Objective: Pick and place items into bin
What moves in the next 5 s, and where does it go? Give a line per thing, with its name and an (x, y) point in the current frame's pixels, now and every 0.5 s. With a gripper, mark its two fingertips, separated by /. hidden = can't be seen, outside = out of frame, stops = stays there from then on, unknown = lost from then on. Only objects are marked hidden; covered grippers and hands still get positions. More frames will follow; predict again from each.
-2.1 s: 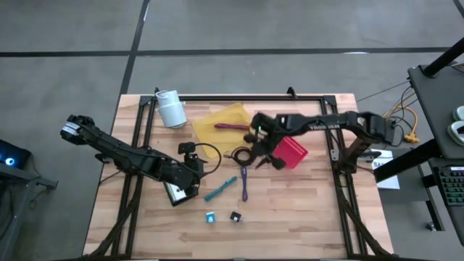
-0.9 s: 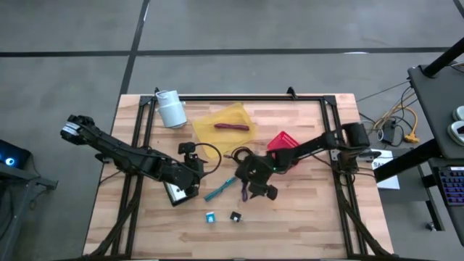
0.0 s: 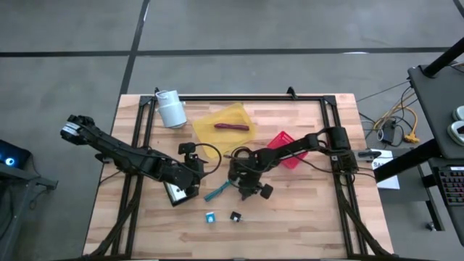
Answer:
purple pen: (244, 183) hidden hidden (229, 112) (229, 113) (229, 121) (230, 134) (230, 141) stops
robot's right gripper: (246, 196)/(244, 194) (246, 188)/(246, 187) (241, 153)/(241, 153) (227, 122)/(227, 122) (223, 113)/(223, 113) (223, 115)/(222, 110) (227, 131)/(223, 125) (231, 154)/(226, 148) (239, 171)/(234, 165) (247, 173)/(242, 167) (251, 176)/(246, 170)

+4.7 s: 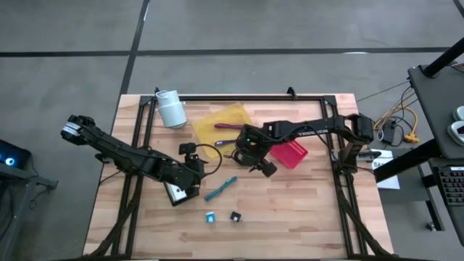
coiled black cable: (242, 156) (242, 156) (242, 156) (242, 155) (242, 153) (244, 152) (237, 142) (227, 131) (230, 124) (227, 134) (226, 135)
robot's right gripper: (249, 172)/(244, 166) (248, 175)/(243, 170) (246, 168)/(242, 162) (248, 165)/(244, 159) (250, 161)/(247, 156) (251, 160)/(251, 159) (251, 161)/(250, 161) (229, 142)/(229, 141) (232, 133)/(231, 132) (229, 130)/(229, 127) (231, 134)/(229, 128)

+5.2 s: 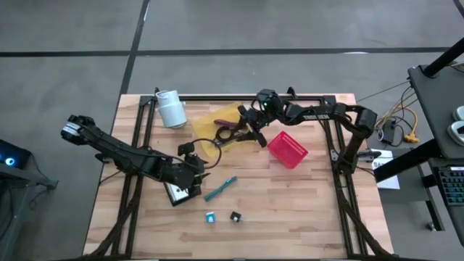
teal pen: (220, 188) (220, 188) (220, 188) (220, 188) (220, 188) (220, 188) (220, 188) (220, 186) (240, 175) (241, 149) (234, 129)
robot's left gripper: (208, 163)/(210, 172) (211, 163)/(212, 172) (223, 168)/(225, 177) (222, 189)/(226, 195) (213, 189)/(218, 194) (211, 193)/(216, 198) (212, 193)/(216, 198) (214, 193)/(215, 193) (230, 179)/(230, 180) (235, 152)/(235, 153) (223, 132)/(223, 133)
robot's right gripper: (235, 140)/(231, 133) (252, 140)/(249, 131) (265, 148)/(262, 139) stops

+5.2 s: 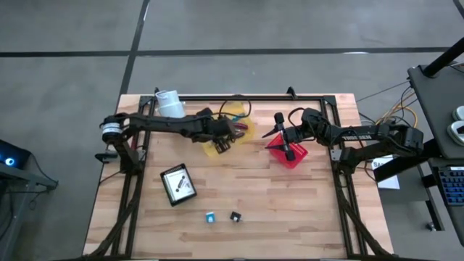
teal pen: (230, 123) hidden hidden (215, 129) stops
robot's left gripper: (220, 128)/(220, 129) (215, 126)/(216, 127) (214, 126)/(217, 130) (223, 165)/(226, 168) (224, 192)/(229, 193) (203, 217)/(208, 217) (204, 220)/(212, 221) (205, 222)/(216, 220) (206, 222)/(217, 220) (203, 220)/(214, 218) (205, 219)/(211, 218)

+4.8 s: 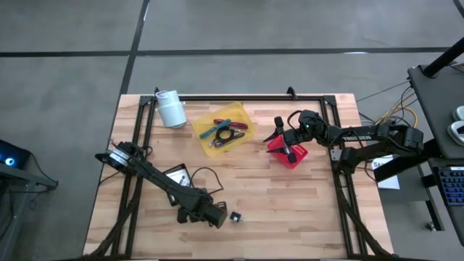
blue and white charger plug: hidden hidden hidden (231, 158) (262, 176) (254, 157) (249, 154) (245, 150) (247, 144) (251, 138) (254, 138)
robot's left gripper: (204, 219)/(212, 218) (212, 214)/(218, 213) (227, 169)/(232, 173) (228, 155)/(233, 159) (260, 170)/(264, 177) (254, 153)/(256, 160) (240, 154)/(241, 162) (240, 150)/(241, 158) (247, 140)/(248, 148) (251, 134)/(253, 141) (254, 134)/(255, 142)
robot's right gripper: (265, 151)/(262, 143) (265, 151)/(262, 143) (268, 156)/(264, 148) (270, 161)/(266, 152) (268, 161)/(264, 152) (269, 163)/(266, 157) (266, 170)/(264, 163) (256, 166)/(257, 156) (254, 161)/(257, 152) (253, 159)/(256, 150) (252, 154)/(256, 146)

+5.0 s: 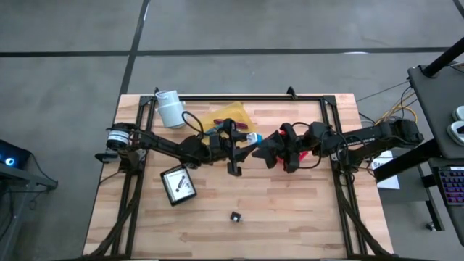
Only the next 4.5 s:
blue and white charger plug: (254, 138) (254, 139) (254, 139) (255, 140) (255, 140) (254, 139) (254, 136) (256, 123) (261, 118) (266, 116)
robot's left gripper: (254, 134)/(255, 142) (254, 134)/(255, 142) (254, 134)/(255, 142) (255, 134)/(256, 142) (255, 134)/(256, 142) (255, 133)/(256, 141) (257, 133)/(259, 146) (254, 137)/(256, 150) (239, 141)/(239, 153) (233, 148)/(233, 160)
robot's right gripper: (252, 154)/(256, 146) (252, 145)/(258, 137) (252, 144)/(258, 136) (251, 144)/(257, 136) (252, 143)/(256, 137) (253, 143)/(256, 137) (252, 141)/(256, 135) (255, 127)/(259, 121) (260, 123)/(263, 116) (264, 121)/(267, 114)

